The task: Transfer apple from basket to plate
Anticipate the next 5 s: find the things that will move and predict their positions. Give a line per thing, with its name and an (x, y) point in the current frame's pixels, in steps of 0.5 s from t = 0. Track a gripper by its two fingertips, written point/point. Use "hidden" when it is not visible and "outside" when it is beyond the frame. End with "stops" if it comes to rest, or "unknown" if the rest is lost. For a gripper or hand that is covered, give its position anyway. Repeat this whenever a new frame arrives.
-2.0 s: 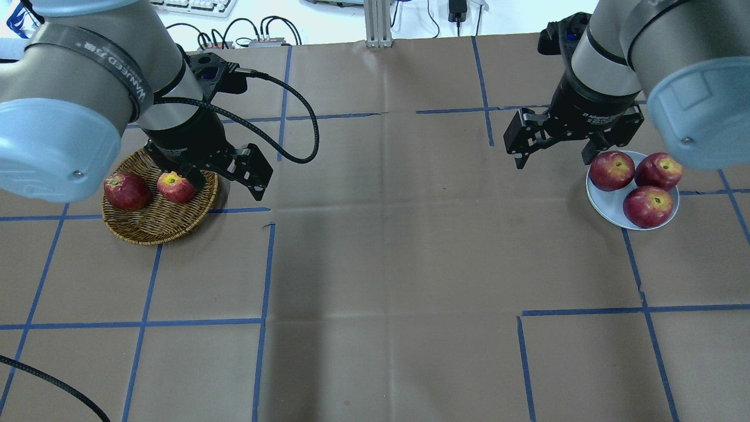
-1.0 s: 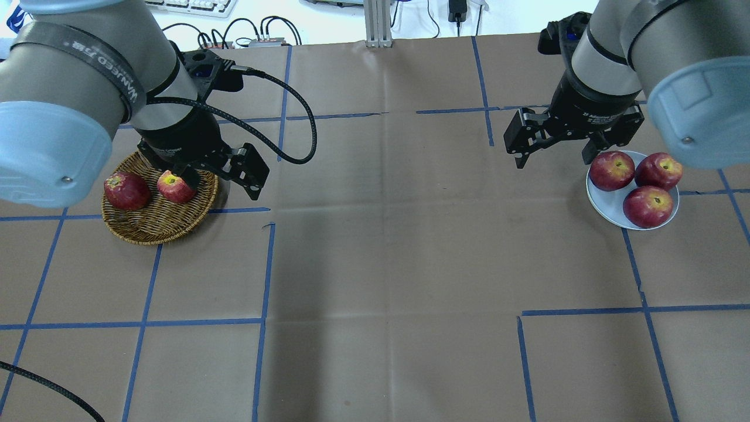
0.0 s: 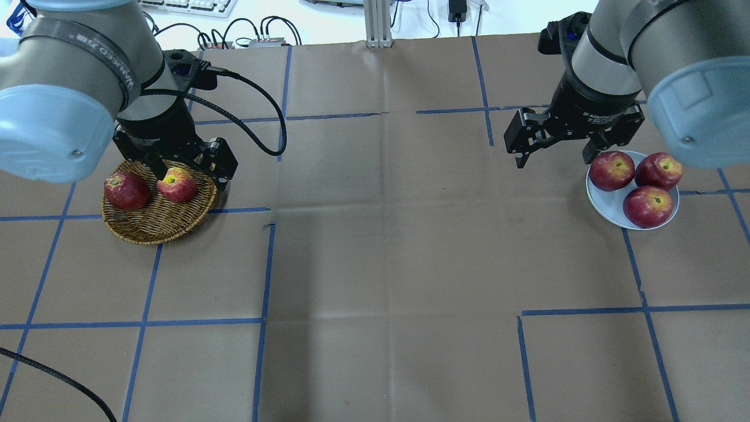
red-yellow apple: (177, 185) (177, 185) (177, 185) (177, 185) (176, 188) (177, 185) (178, 168) (255, 178) (332, 187) (388, 196) (388, 197)
robot's left gripper: (168, 174)/(220, 185) (168, 162)/(208, 176) (171, 164)/(205, 177) (168, 172)/(199, 185) (170, 183)/(198, 195) (176, 183)/(193, 190) (202, 148)/(222, 155) (299, 158)/(322, 160) (366, 181)/(389, 182) (378, 195)/(401, 195) (373, 191)/(406, 192)

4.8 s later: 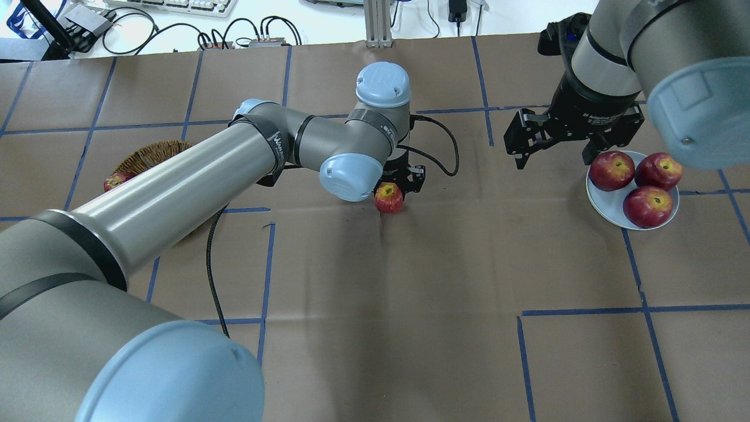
red-yellow apple: (389, 198) (387, 196) (387, 196) (387, 196) (387, 196) (387, 196) (387, 196) (387, 196) (387, 196) (389, 189) (462, 152)
robot's left gripper: (378, 195)/(401, 196) (363, 174)/(406, 175) (302, 136)/(354, 140) (204, 144)/(263, 157) (164, 166)/(224, 176) (162, 168)/(222, 177) (163, 169)/(223, 179) (165, 177)/(224, 186) stops
robot's right gripper: (522, 162)/(583, 158) (522, 162)/(583, 158) (522, 162)/(583, 159) (521, 158)/(582, 154) (485, 135)/(543, 136) (408, 144)/(458, 142) (378, 166)/(422, 165) (373, 183)/(413, 182) (372, 193)/(409, 191) (383, 181)/(405, 180) (440, 143)/(466, 143)

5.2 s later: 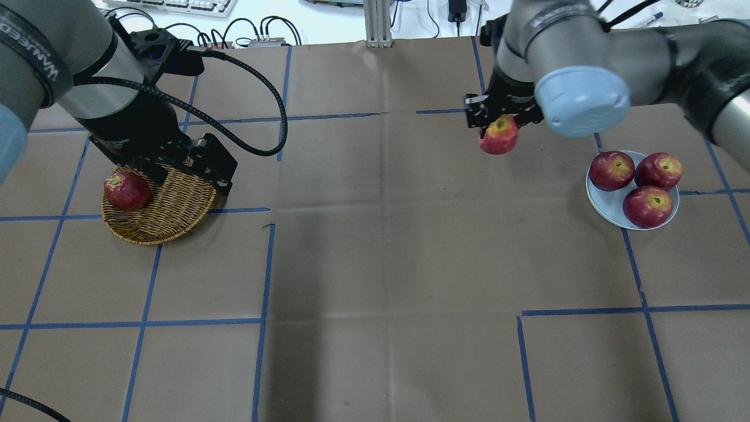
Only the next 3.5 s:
red-yellow apple: (498, 135) (618, 125) (650, 143) (660, 167) (655, 168) stops
robot's left gripper: (168, 181)/(226, 190) (171, 182)/(229, 191) (176, 184)/(233, 194) stops
robot's right gripper: (486, 132)/(513, 131) (611, 126)/(639, 121) (654, 156)/(679, 151) (648, 164)/(672, 159) (645, 163)/(670, 157) (642, 158)/(683, 149) (633, 130)/(682, 117) (572, 141)/(626, 133)

